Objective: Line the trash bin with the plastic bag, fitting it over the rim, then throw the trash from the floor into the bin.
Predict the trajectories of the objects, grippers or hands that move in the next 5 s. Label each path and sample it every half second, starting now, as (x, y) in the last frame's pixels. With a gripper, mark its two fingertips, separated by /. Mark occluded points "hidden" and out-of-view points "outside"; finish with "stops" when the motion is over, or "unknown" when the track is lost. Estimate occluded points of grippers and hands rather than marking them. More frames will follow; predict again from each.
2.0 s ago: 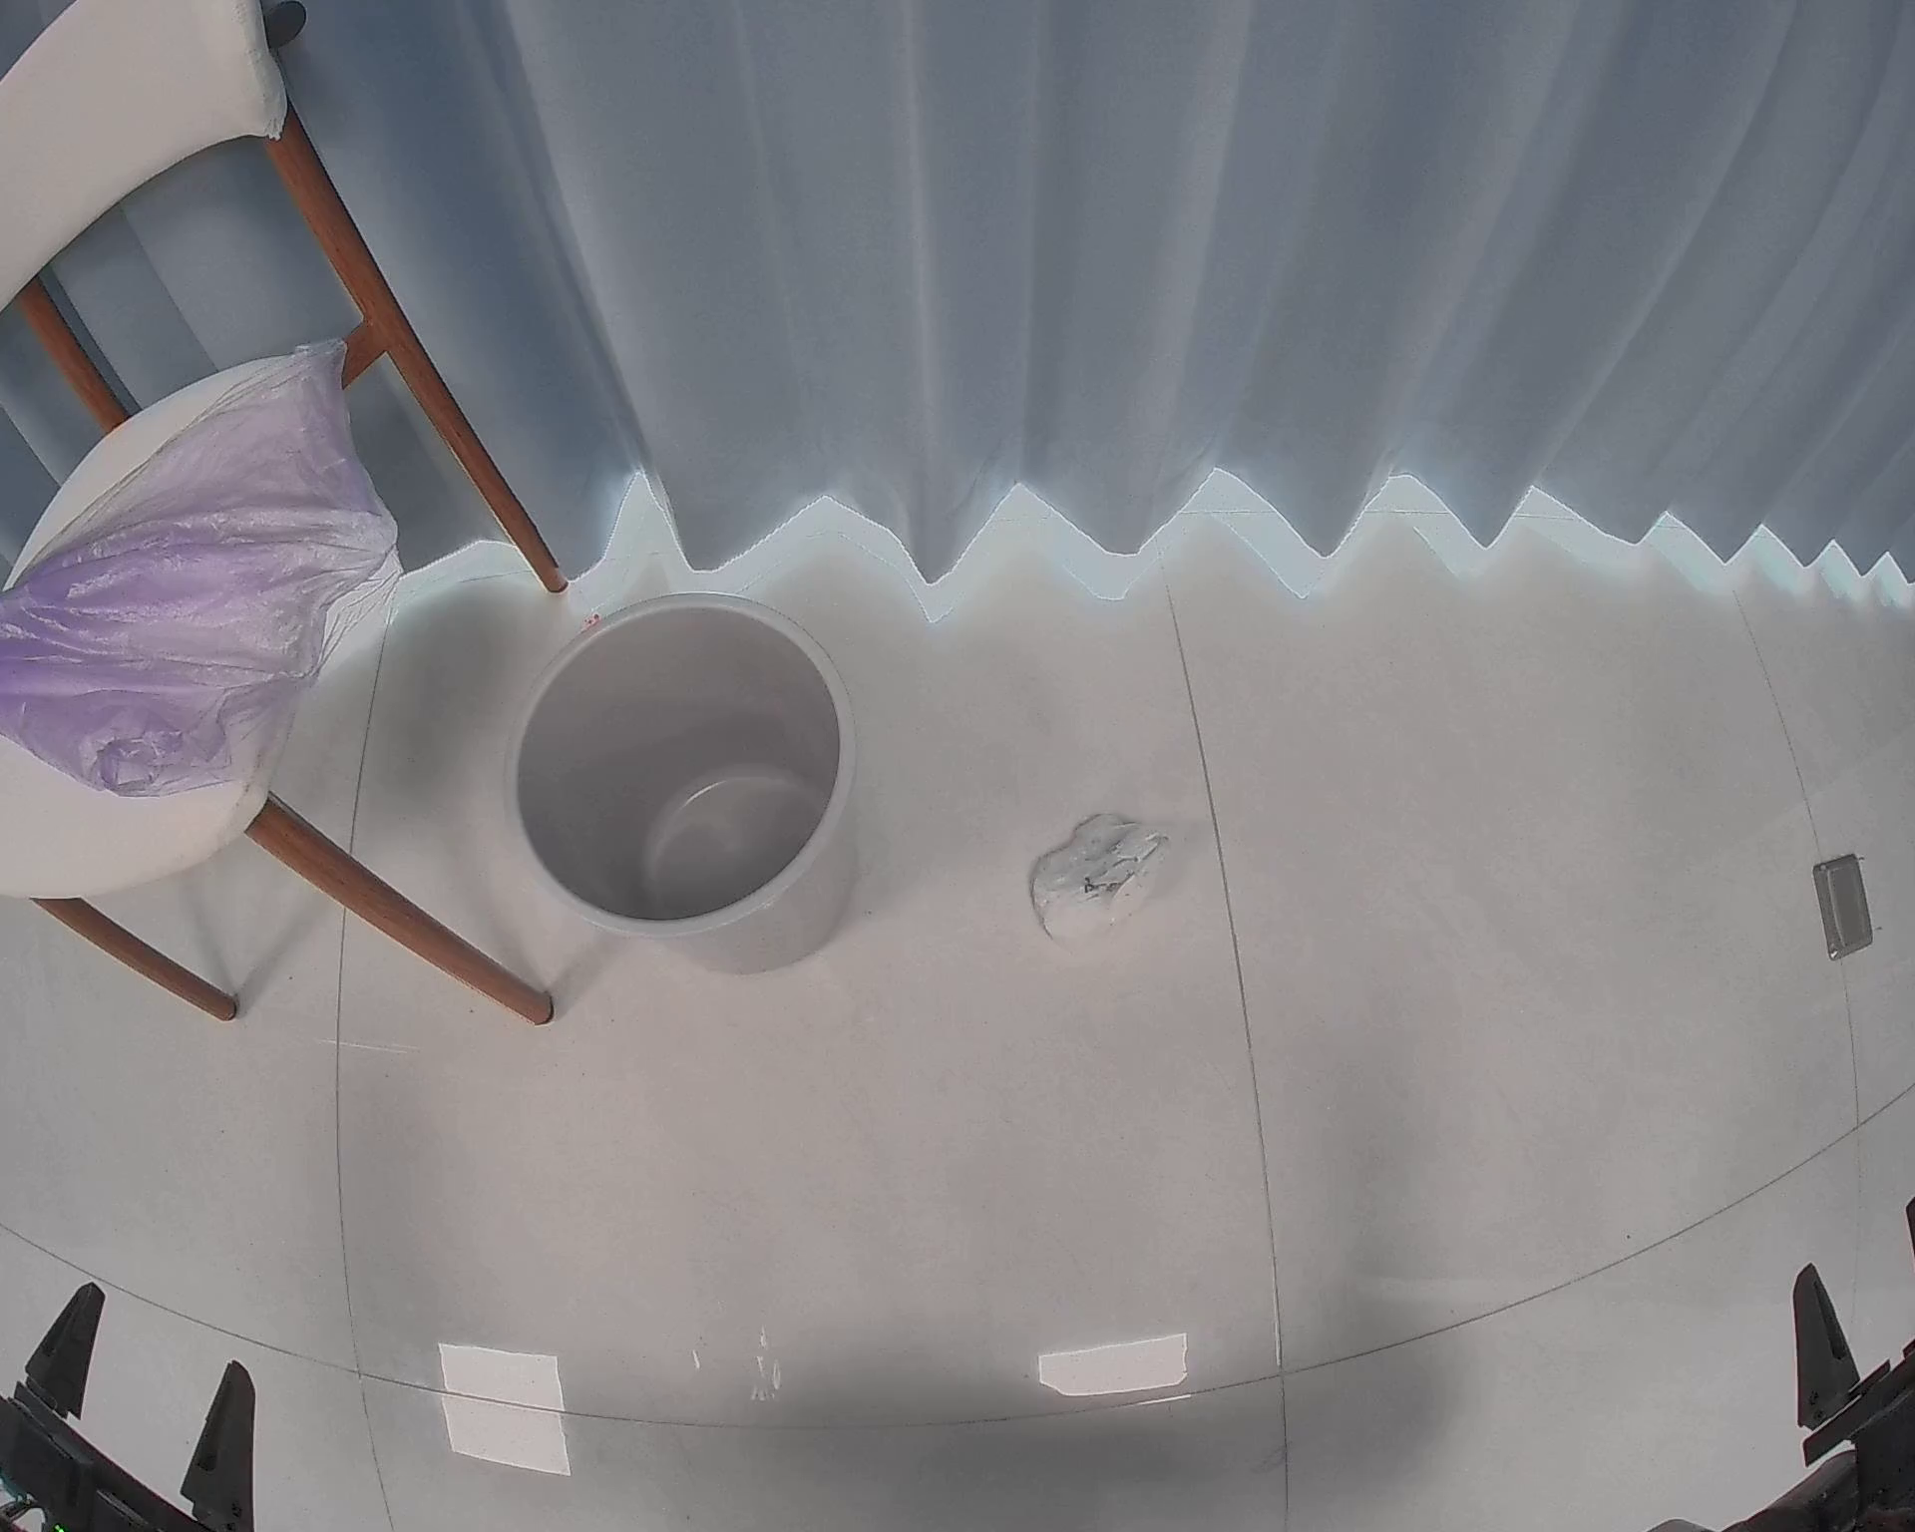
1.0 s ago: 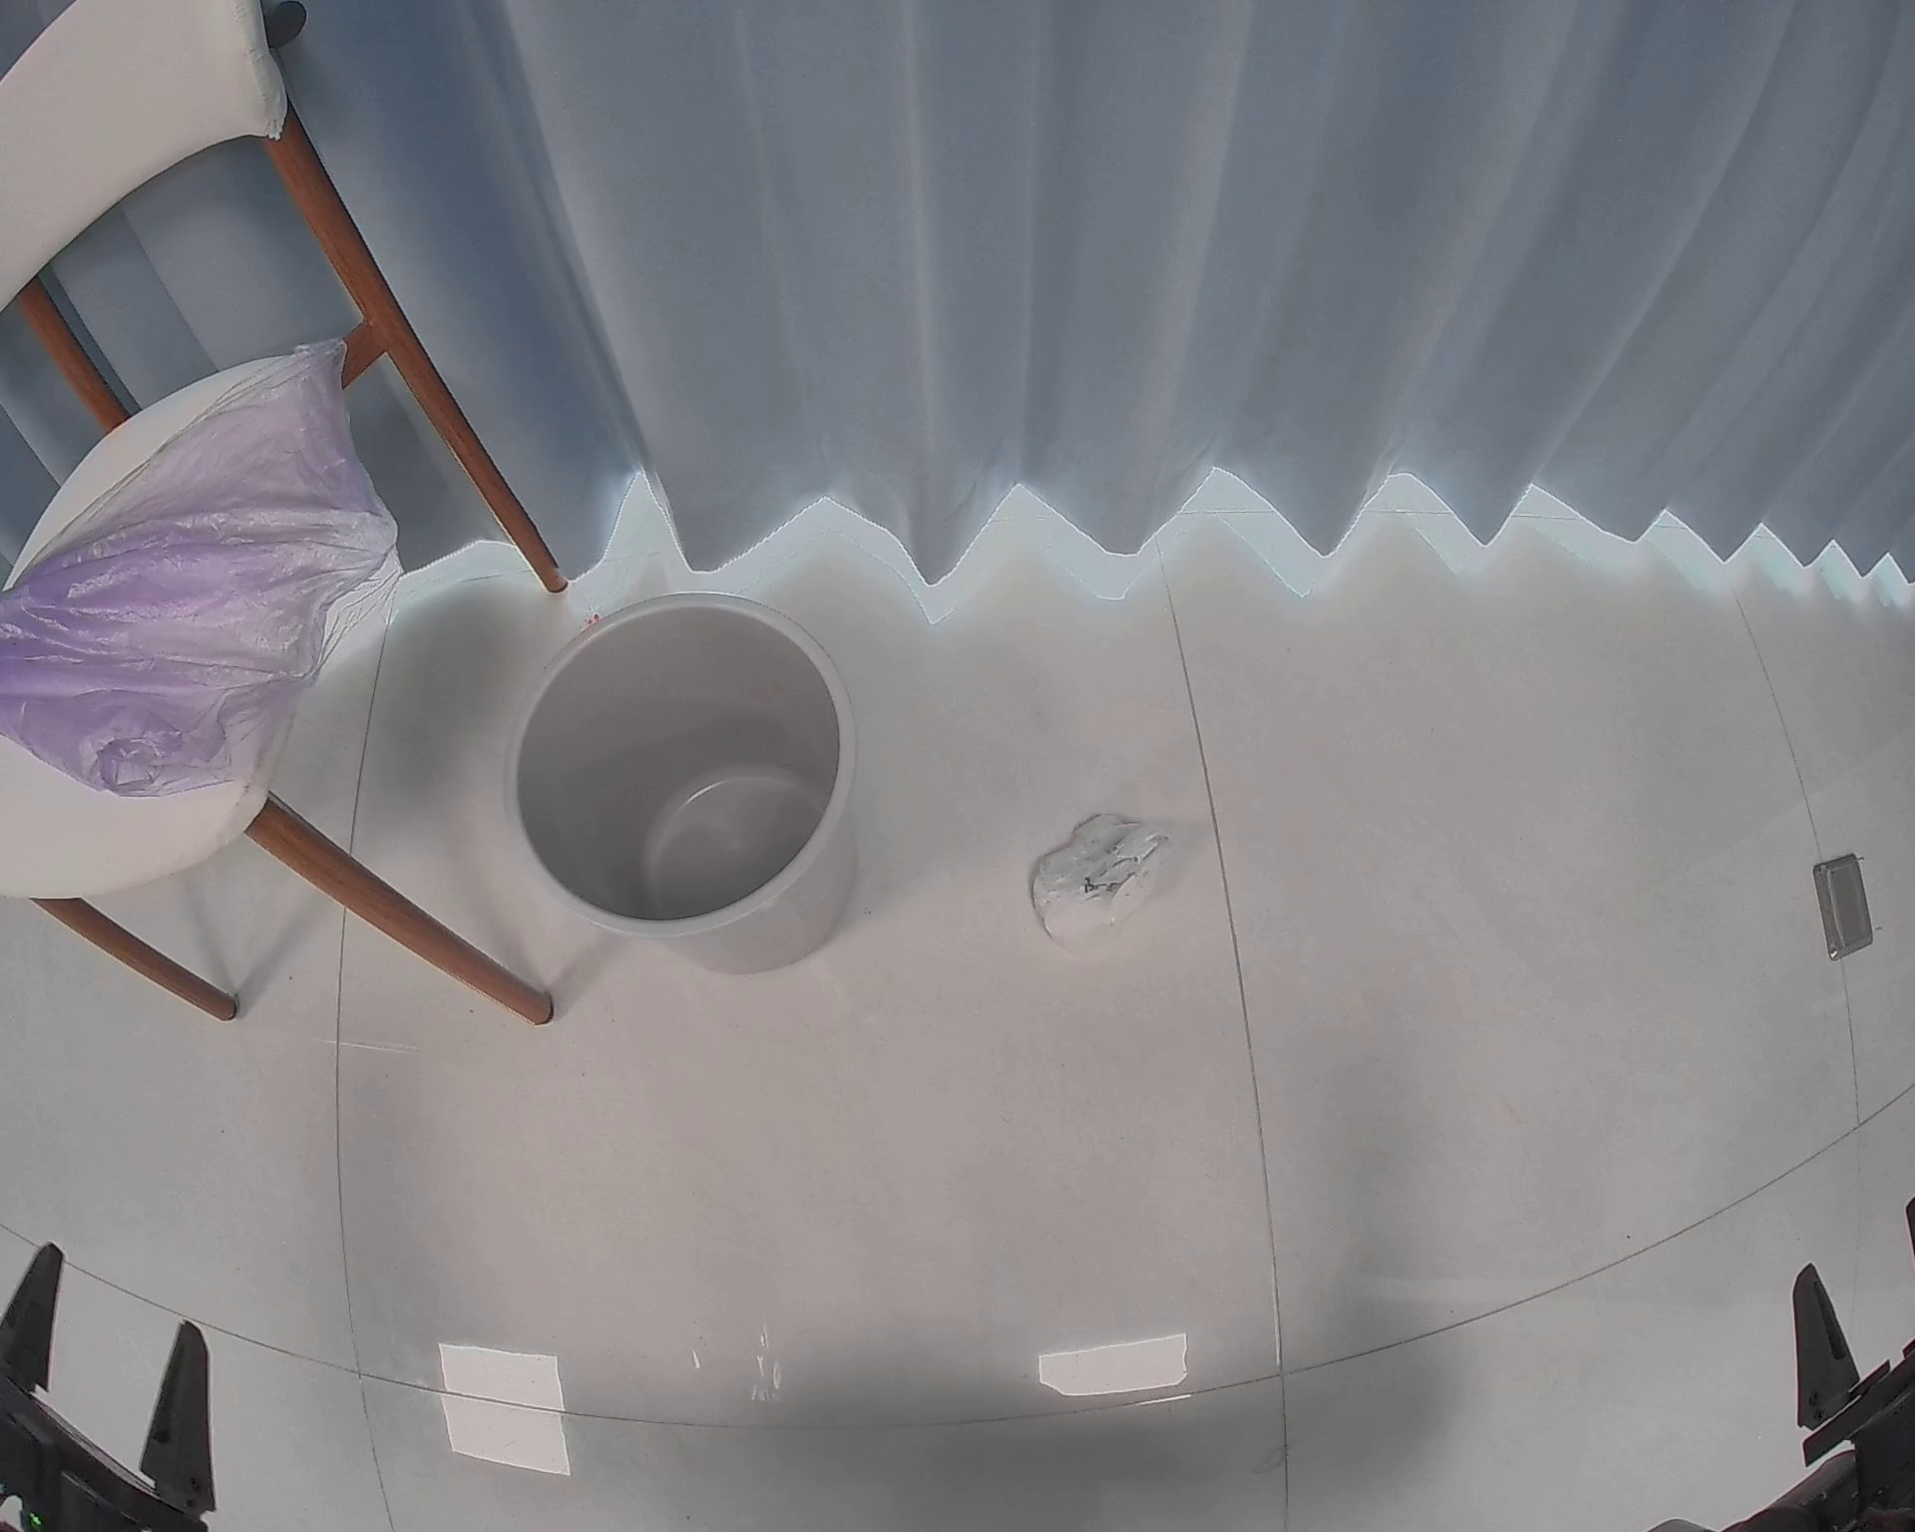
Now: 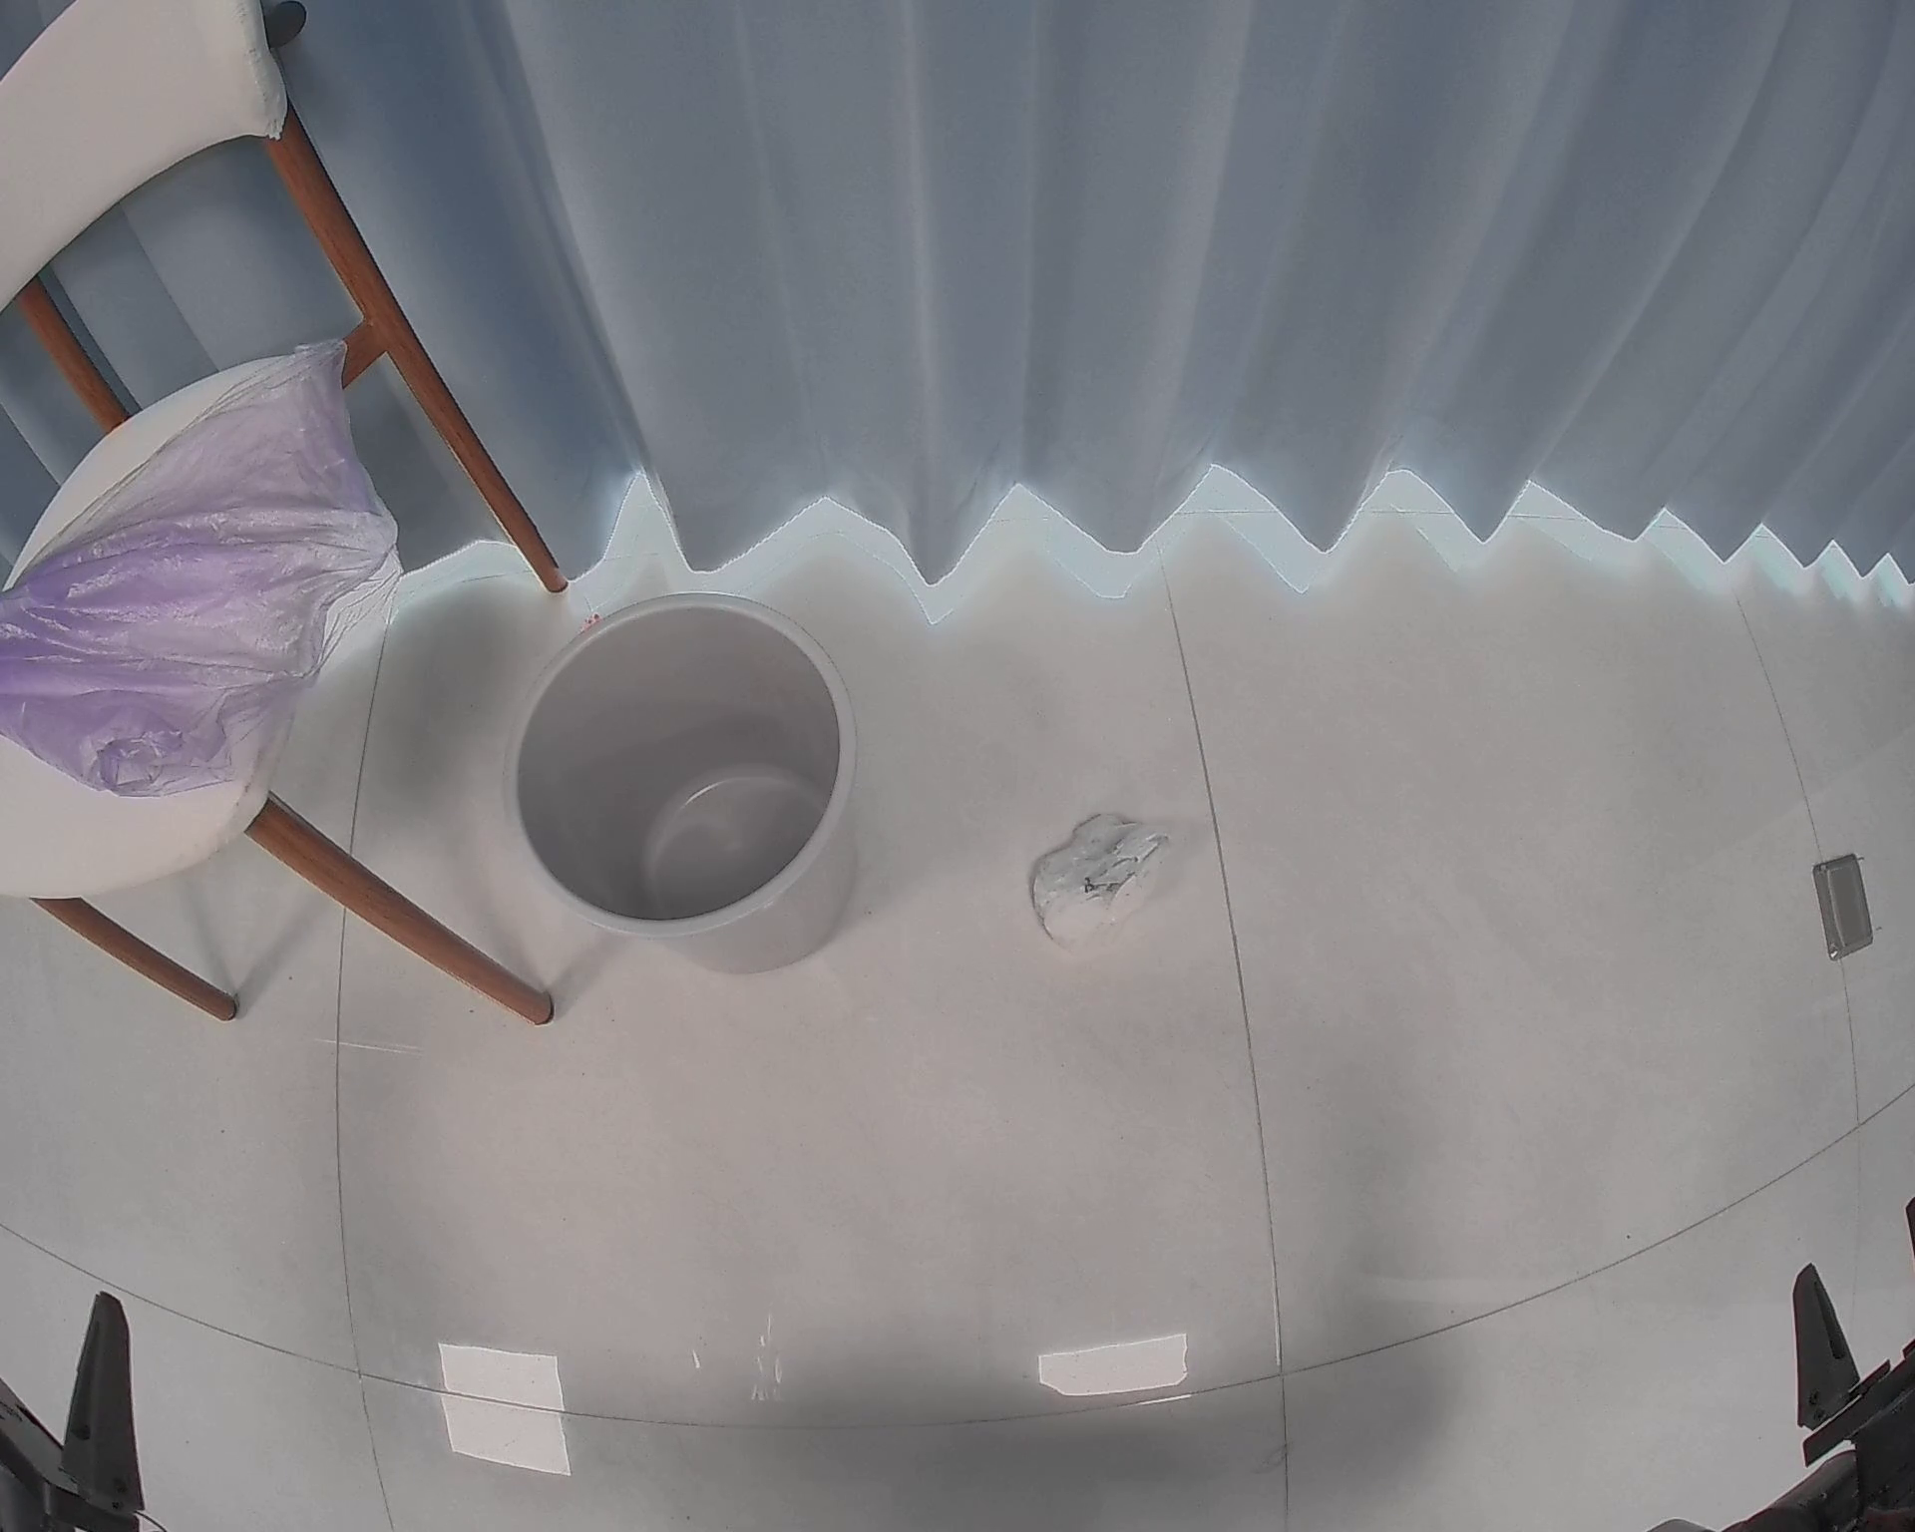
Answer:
purple plastic bag: (197, 586) (197, 586) (197, 586) (197, 586) (197, 586) (197, 586) (197, 586) (197, 586) (196, 585) (194, 570) (222, 528)
robot's left gripper: outside/(106, 1299) outside/(6, 1036) (72, 741)/(140, 865) (291, 588)/(434, 662) (282, 458)/(462, 533) (178, 500)/(315, 620) (242, 570)/(368, 702) (219, 575)/(339, 697) (262, 615)/(295, 648) (246, 612)/(252, 617) (301, 503)/(308, 504)

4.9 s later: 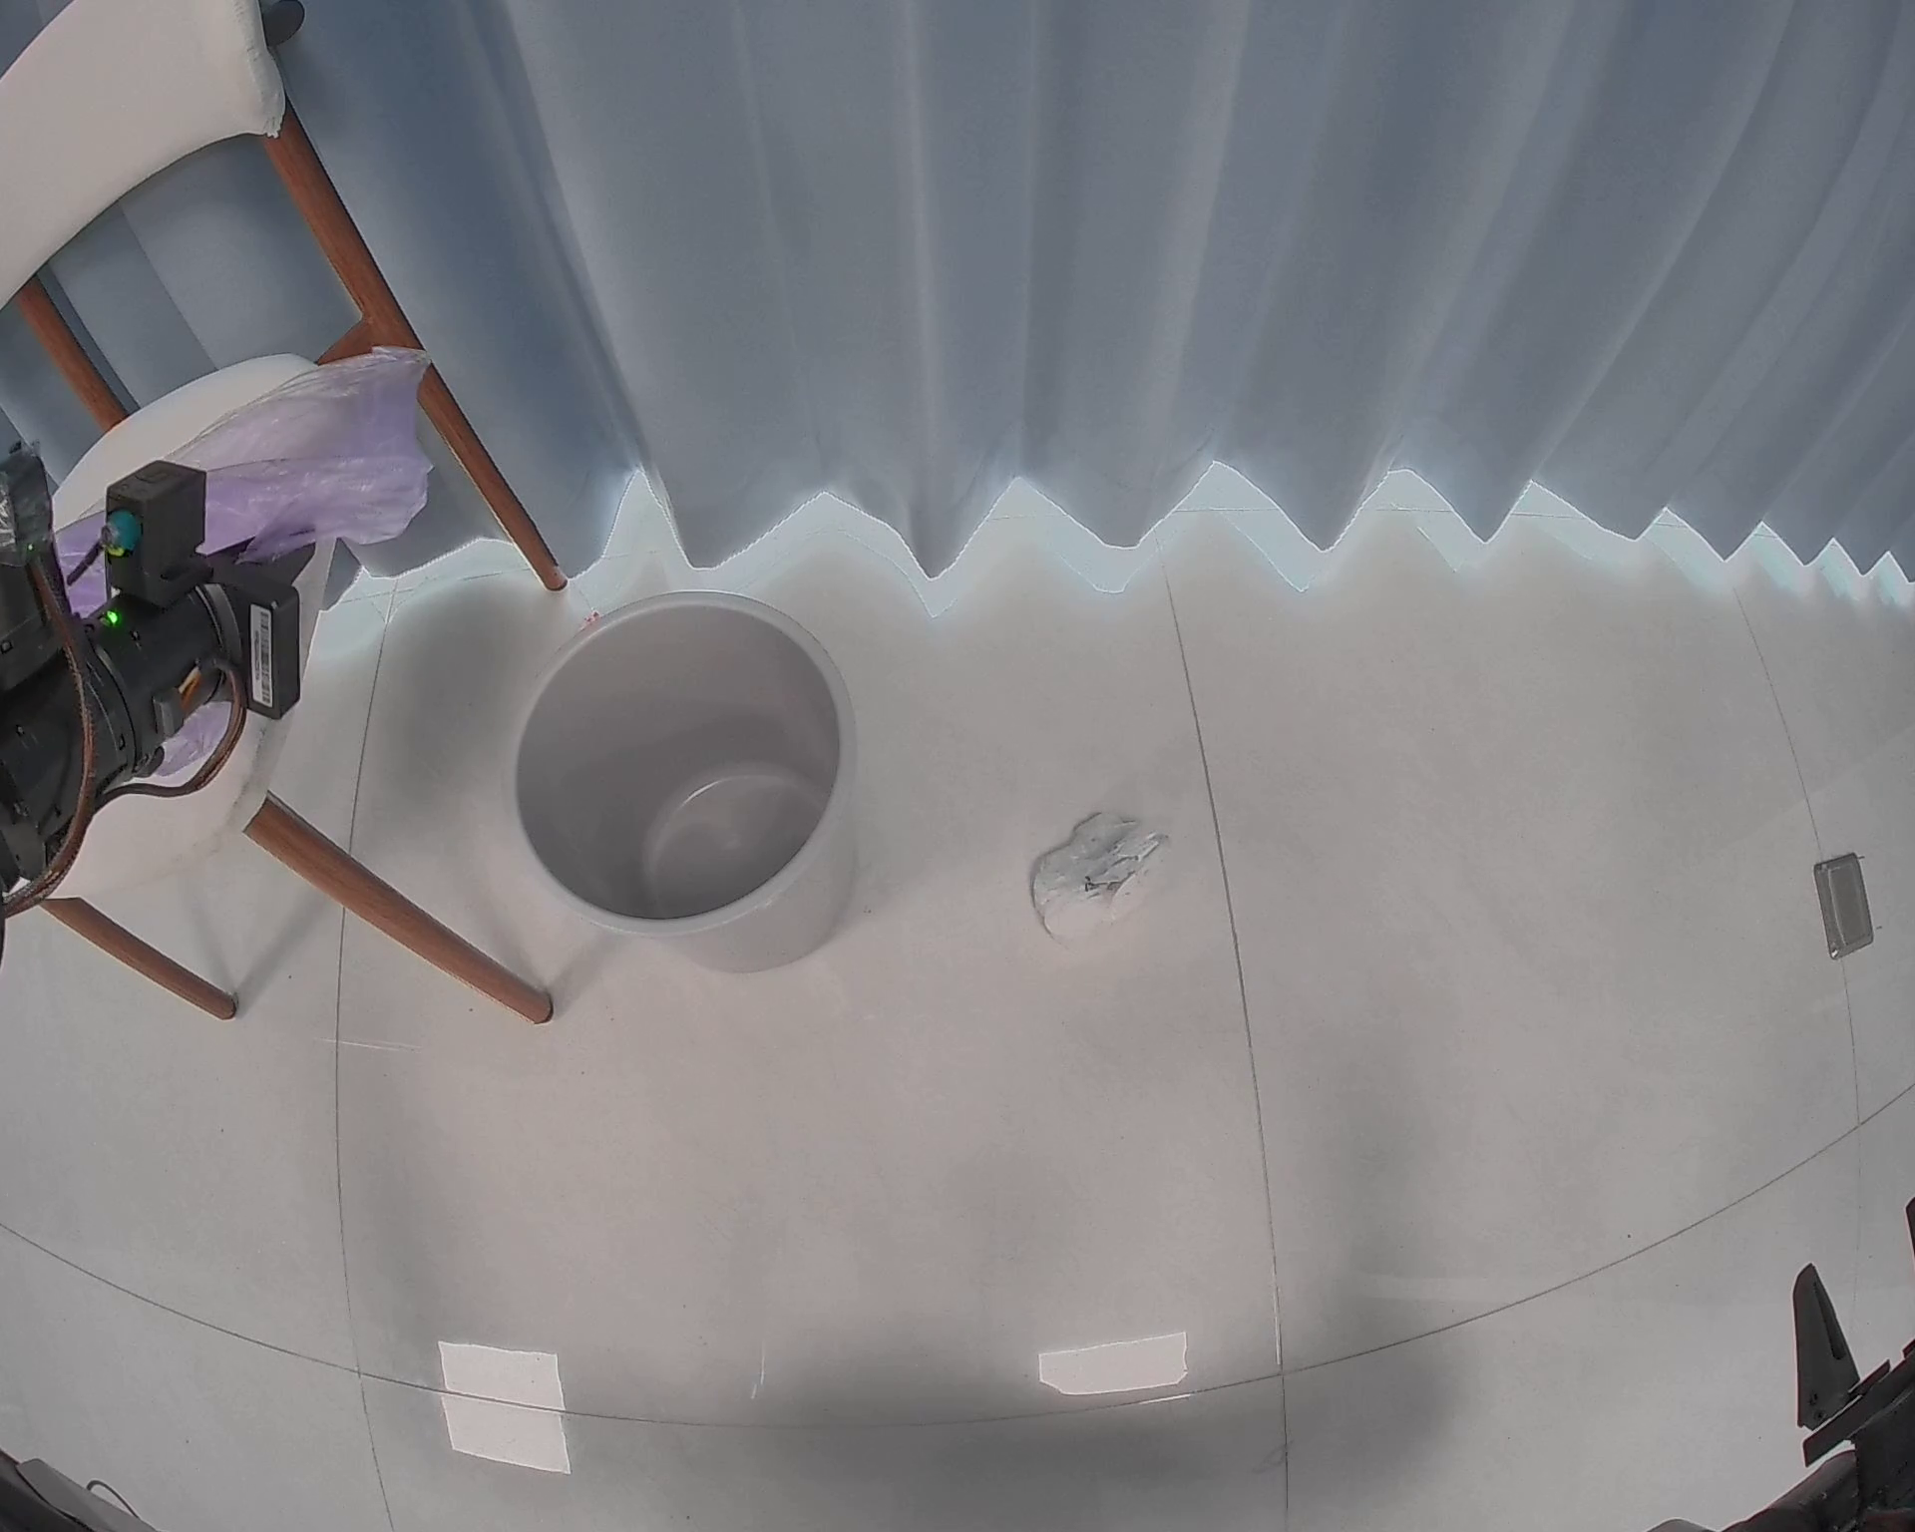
purple plastic bag: (215, 542) (272, 475) (416, 407) (551, 359) (673, 418) (748, 488) (658, 455) (595, 571) (609, 614) (623, 606) (627, 564)
gray trash bin: (688, 781) (688, 781) (688, 781) (688, 781) (688, 781) (688, 781) (688, 781) (688, 781) (683, 854) (678, 892) (676, 907)
robot's left gripper: (302, 532)/(310, 534) (258, 413)/(264, 410) (409, 241)/(414, 233) (547, 219)/(553, 211) (737, 271)/(745, 264) (593, 342)/(599, 337) (487, 308)/(492, 304) (509, 490)/(513, 489) (498, 492)/(501, 491) (487, 480)/(489, 479) (487, 413)/(489, 412)
robot's right gripper: (1809, 1275)/(1910, 1213) (1809, 1275)/(1910, 1214) (1809, 1275)/(1911, 1214) (1809, 1275)/(1911, 1214) (1809, 1275)/(1911, 1214) (1809, 1275)/(1910, 1214) (1809, 1275)/(1910, 1214) (1809, 1275)/(1910, 1214) (1803, 1281)/(1906, 1214) outside (1790, 1155)/(1803, 1184)

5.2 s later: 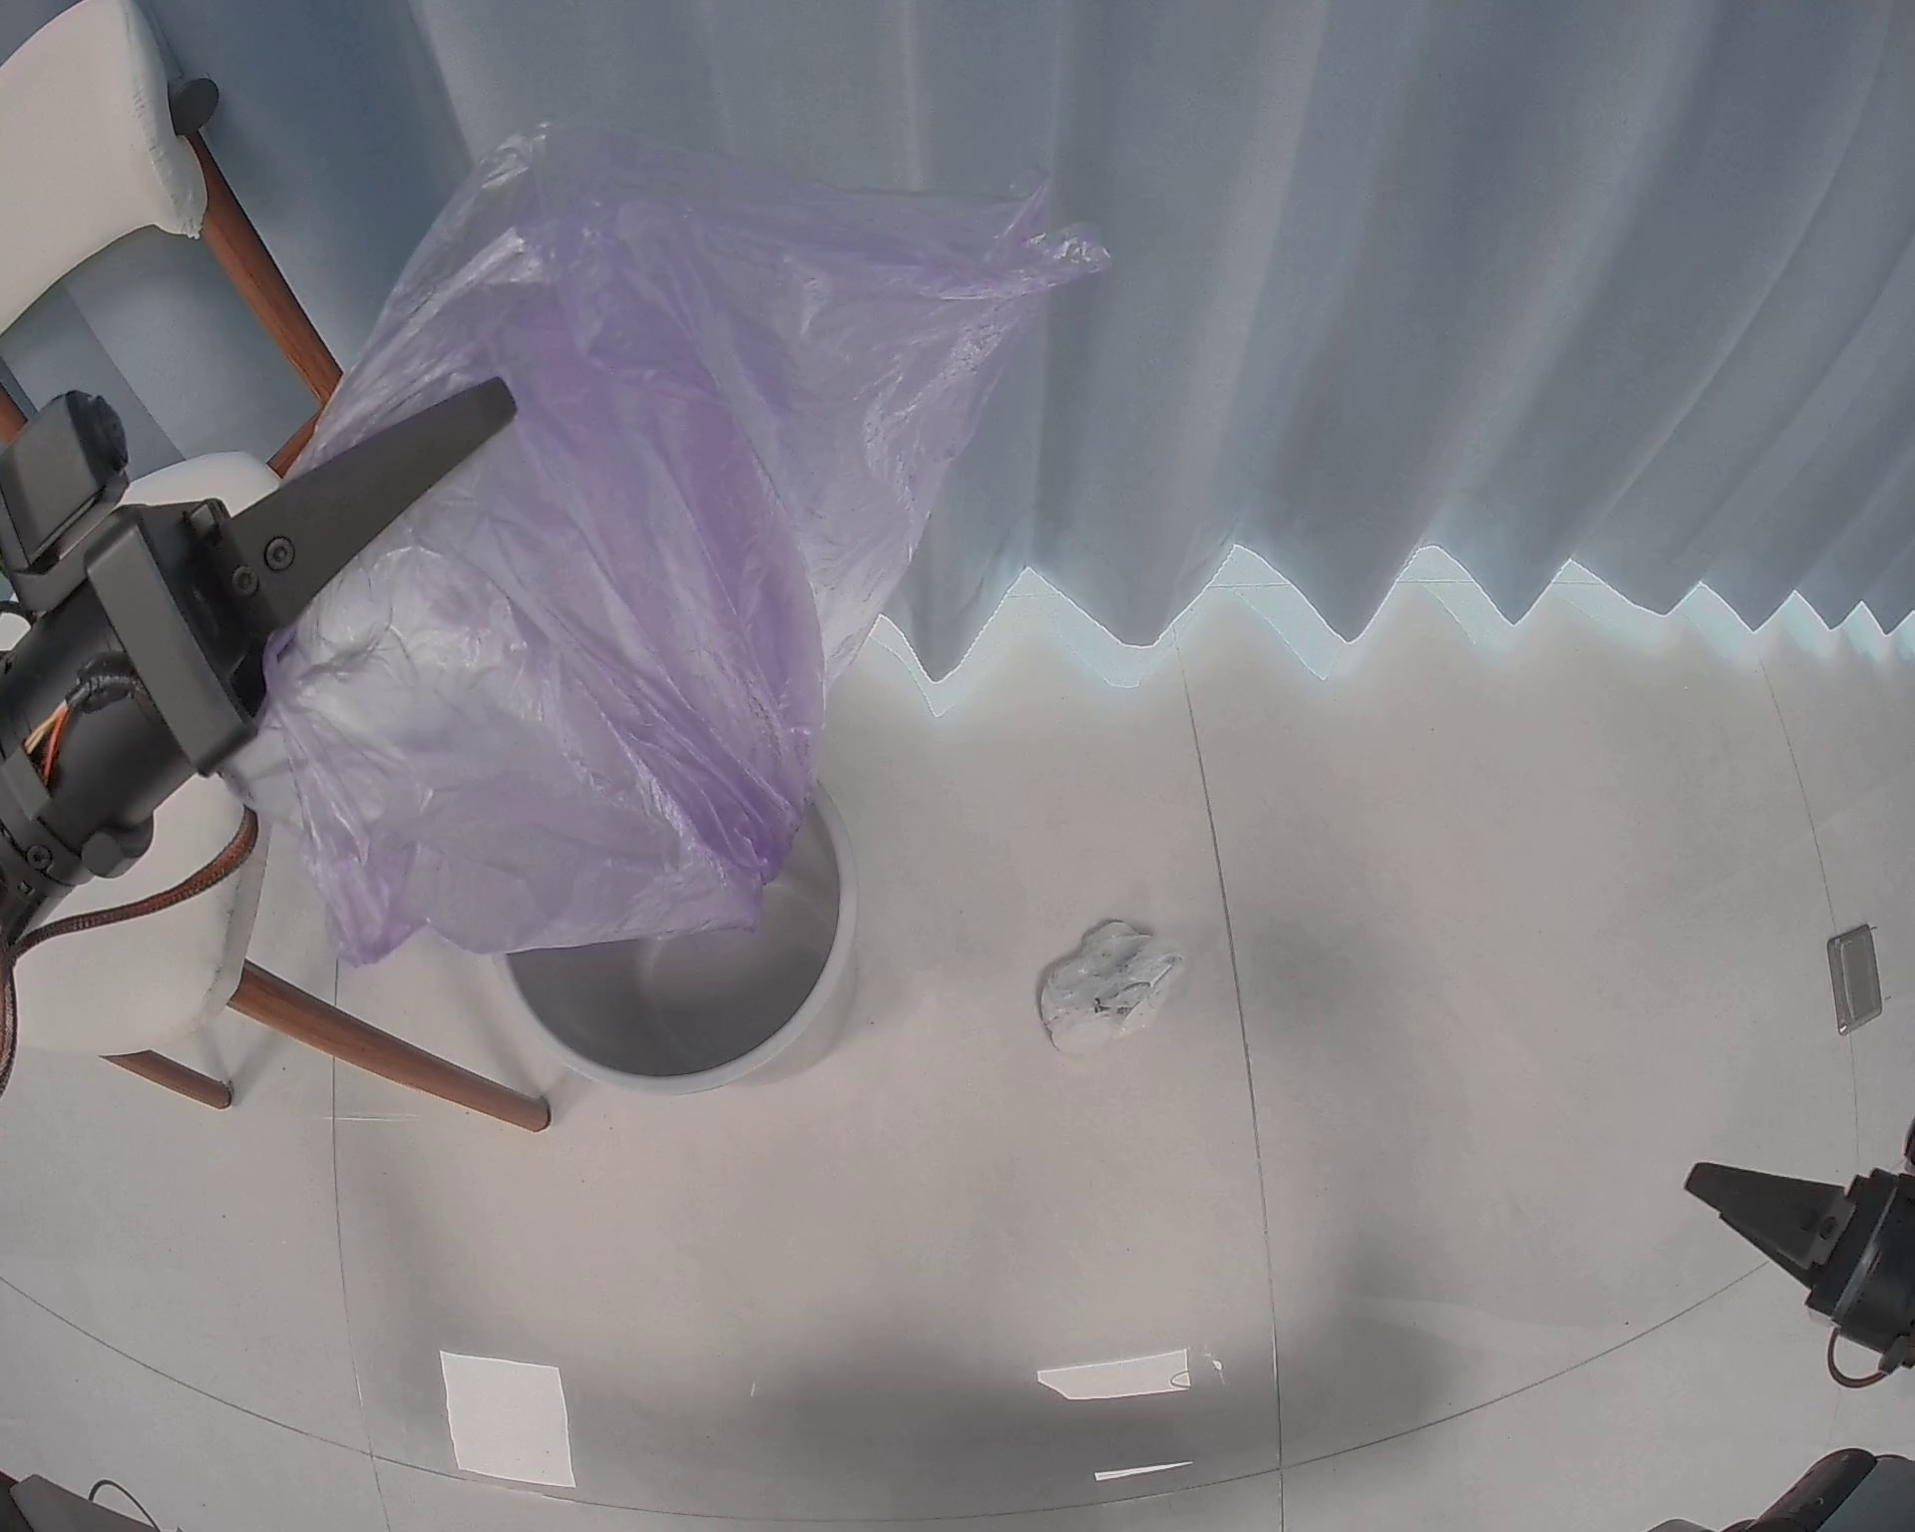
purple plastic bag: (625, 539) (639, 573) (658, 592) (664, 607) (662, 627) (628, 629) (575, 617) (547, 607) (549, 609) (573, 667) (626, 749)
gray trash bin: (676, 907) (676, 907) (676, 907) (676, 907) (676, 907) (676, 907) (676, 907) (676, 907) (669, 926) (737, 978) (819, 1024)
robot's left gripper: (492, 403)/(494, 401) (520, 436)/(523, 434) (535, 459)/(538, 458) (543, 478)/(546, 477) (534, 500)/(537, 499) (465, 507)/(468, 506) (429, 501)/(433, 499) (426, 499)/(429, 497) (427, 501)/(430, 499) (457, 513)/(460, 511) (588, 621)/(592, 621)
robot's right gripper: (1695, 1180)/(1727, 1217) (1494, 1152)/(1563, 1193) (1324, 1132)/(1433, 1168) (1190, 1031)/(1308, 1073) (1027, 883)/(1148, 936) (870, 836)/(997, 890) (807, 895)/(934, 939) (761, 923)/(882, 960) (824, 936)/(845, 943) (906, 981)/(928, 988) (1012, 1046)/(1035, 1052)

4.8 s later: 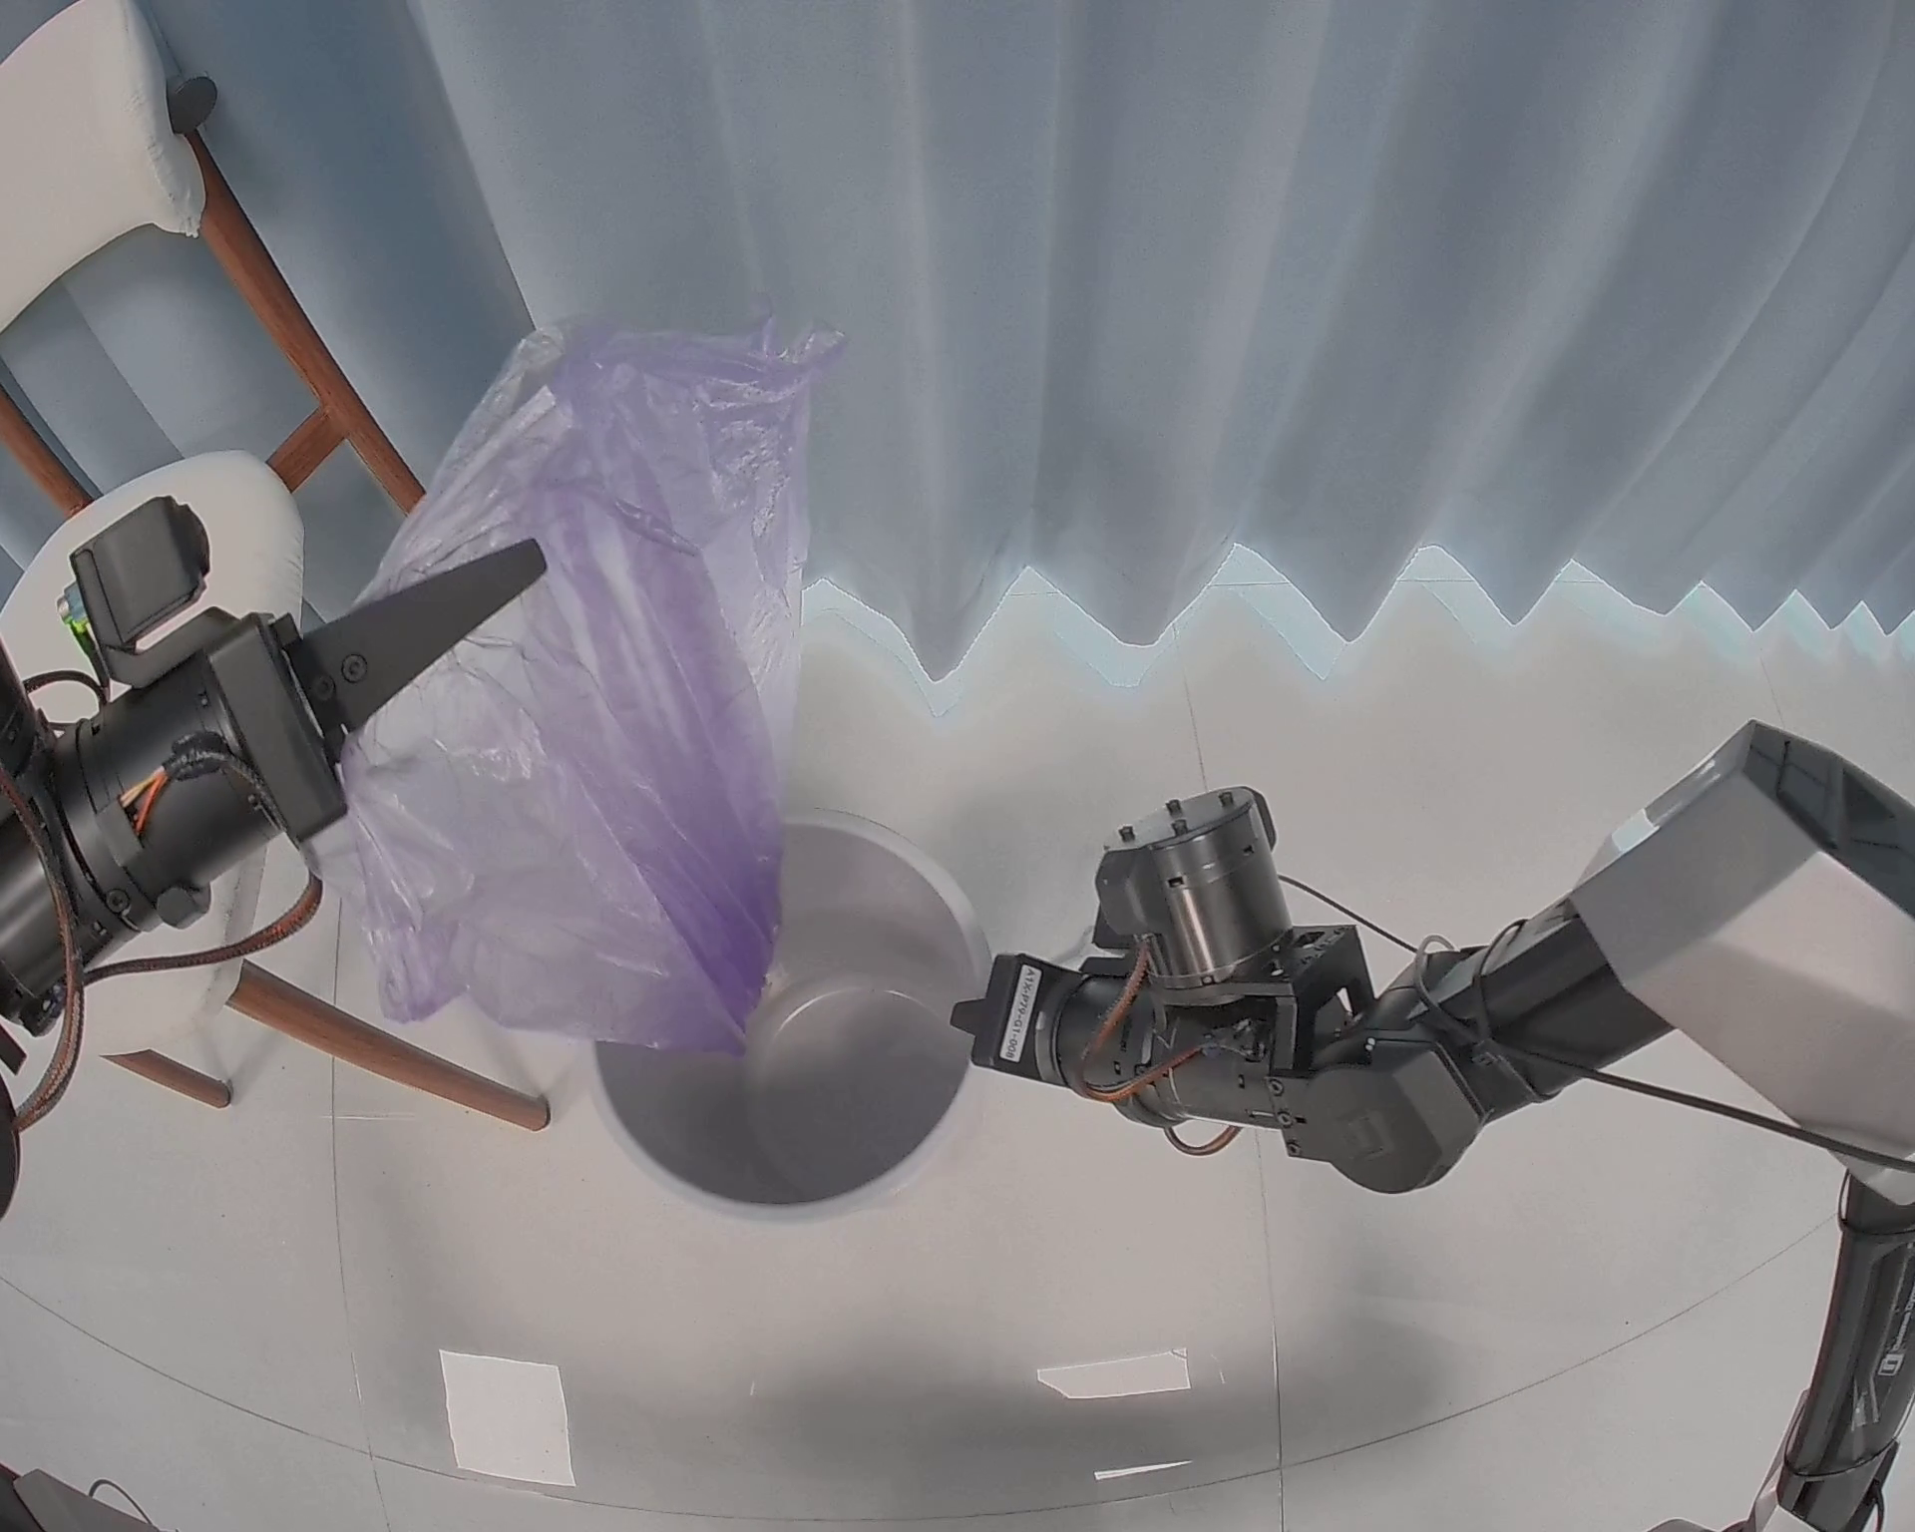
purple plastic bag: (589, 709) (682, 809) (774, 873) (842, 909) (864, 940) (867, 990) (880, 1016) (886, 1023) (853, 1098) (874, 1170) (907, 1215)
gray trash bin: (790, 1014) (862, 1039) (894, 1084) (923, 1127) (948, 1151) stops
robot's left gripper: (532, 565)/(535, 565) (635, 672)/(639, 674) (748, 793)/(753, 797) (761, 812)/(766, 816) (769, 863)/(775, 868) (795, 937)/(801, 944) (821, 960)/(830, 966) (786, 941)/(795, 945) (766, 1061)/(774, 1065) (760, 1241)/(767, 1247) (772, 1348)/(780, 1355)
robot's right gripper: (968, 1023)/(990, 1030) (1052, 1062)/(1075, 1068) (1085, 1128)/(1105, 1134) (1036, 1156)/(1133, 1191) (1089, 1138)/(1196, 1197) (1389, 1004)/(1433, 1098) (1532, 794)/(1554, 913) (1399, 753)/(1487, 841) (1319, 898)/(1429, 944) (1160, 1060)/(1291, 1102) (1088, 1107)/(1222, 1140)

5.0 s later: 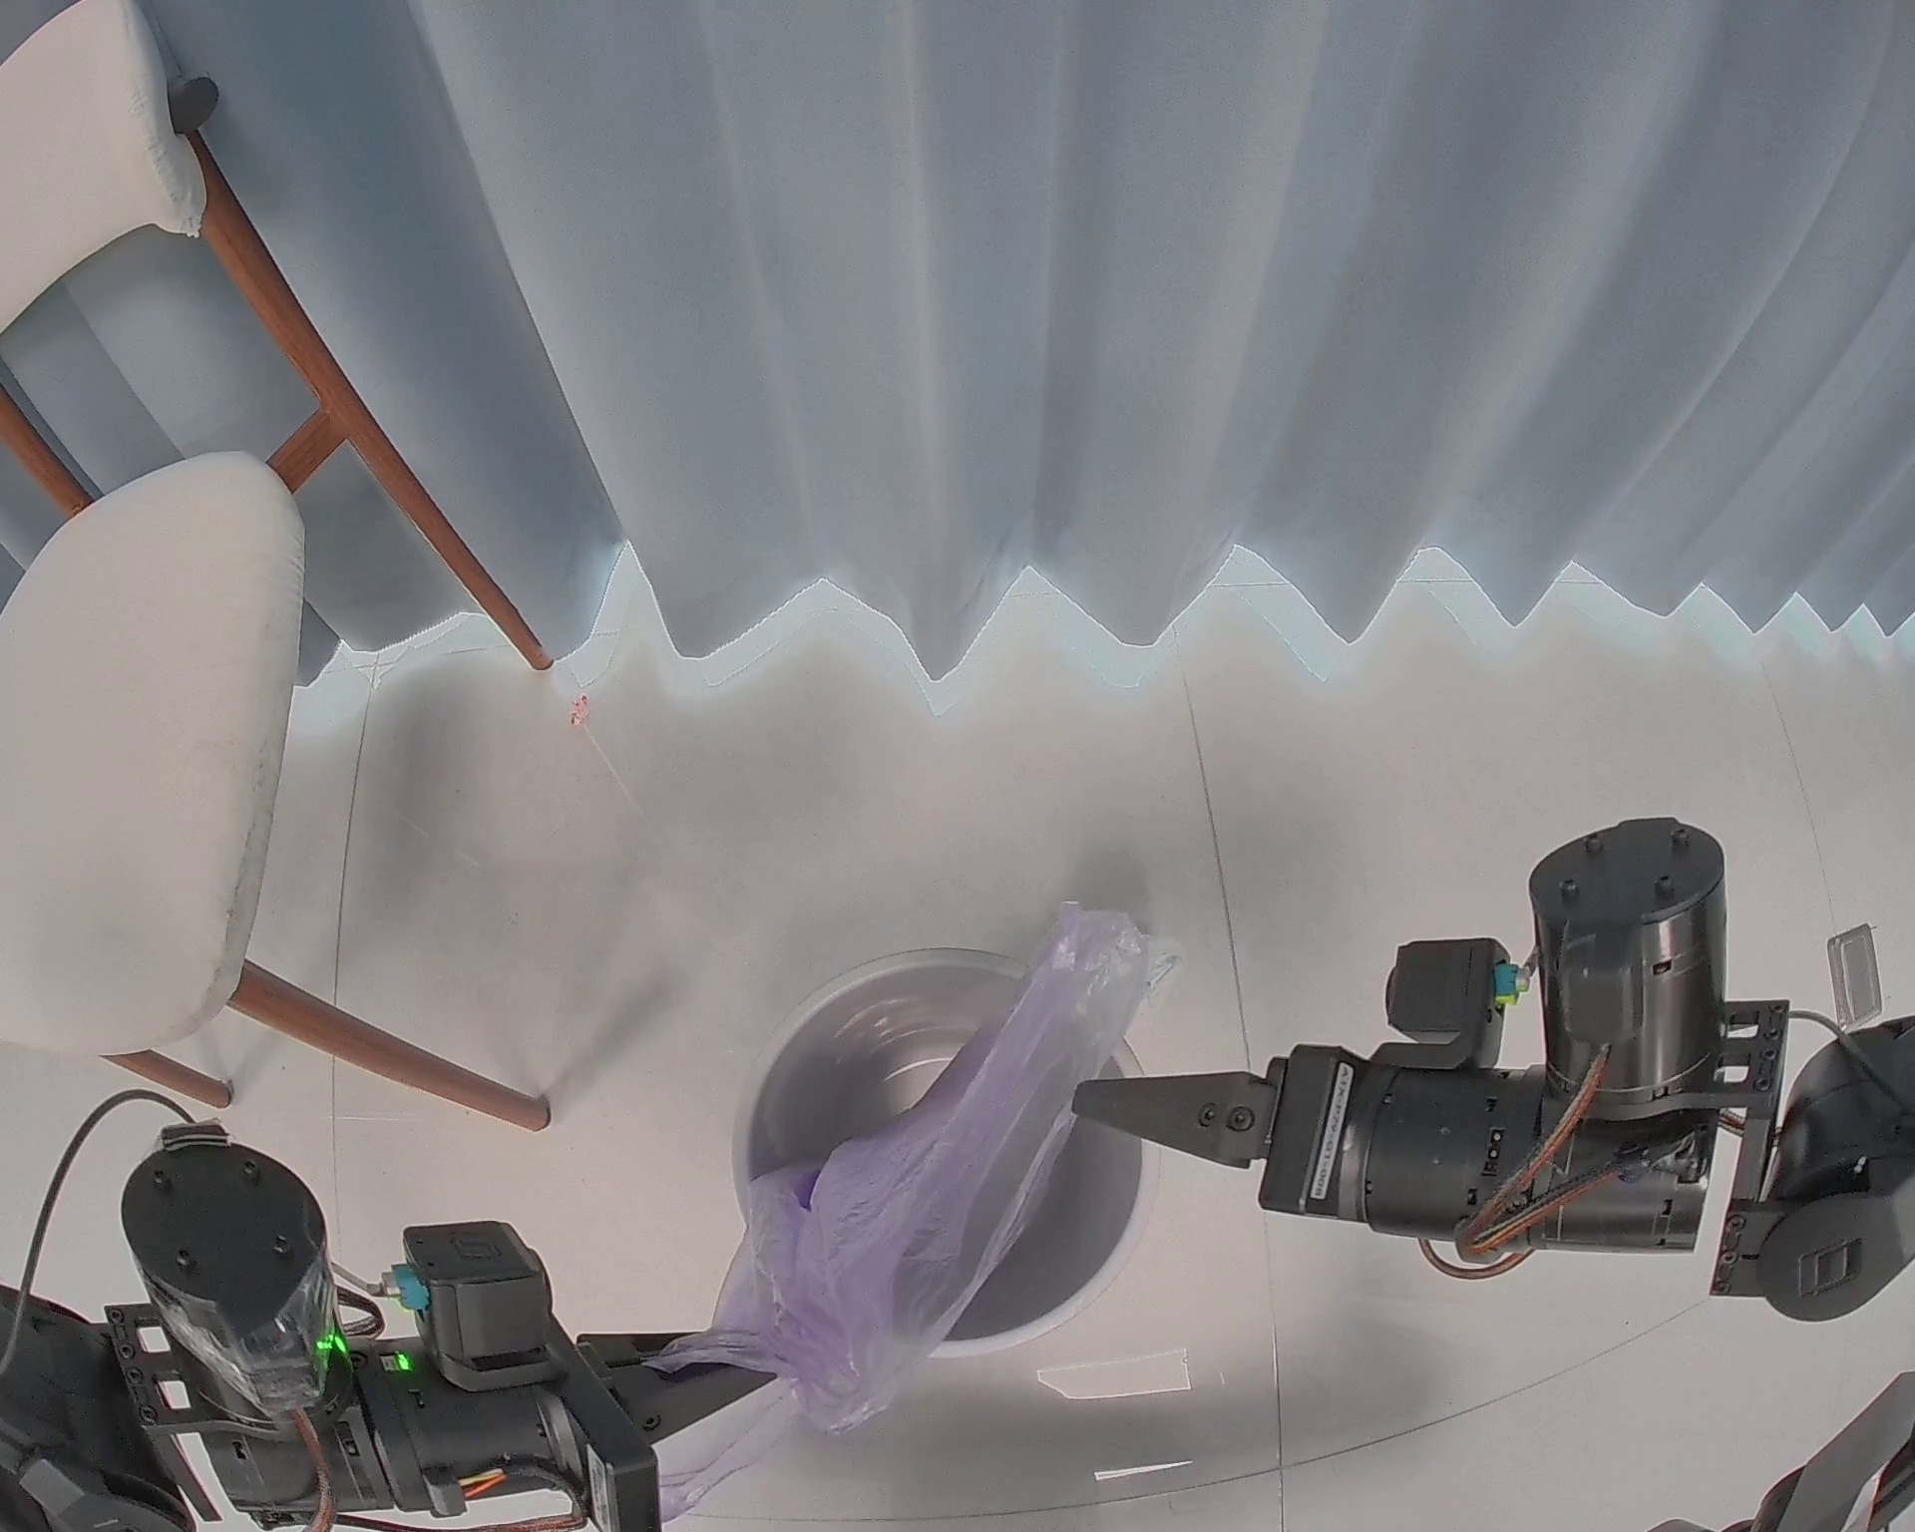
purple plastic bag: (907, 1215) (931, 1242) (945, 1256) (951, 1261) (937, 1235) stops
robot's left gripper: (772, 1348)/(780, 1355) (780, 1382)/(787, 1389) (796, 1381)/(802, 1388) (772, 1329)/(882, 1448) (713, 1221)/(869, 1336) (674, 1181)/(829, 1268) (657, 1178)/(810, 1257) (614, 1126)/(763, 1197) (592, 1022)/(741, 1098) (616, 1115)/(758, 1230) (635, 1189)/(770, 1319)
robot's right gripper: (1088, 1107)/(1222, 1140) (1101, 1118)/(1232, 1153) (1123, 1143)/(1210, 1164) (1158, 1135)/(1166, 1137) (1178, 1134)/(1185, 1135) (1182, 1138)/(1188, 1138) (1193, 1084)/(1200, 1085) (1202, 1059)/(1208, 1060) (1219, 1055)/(1225, 1056) stops

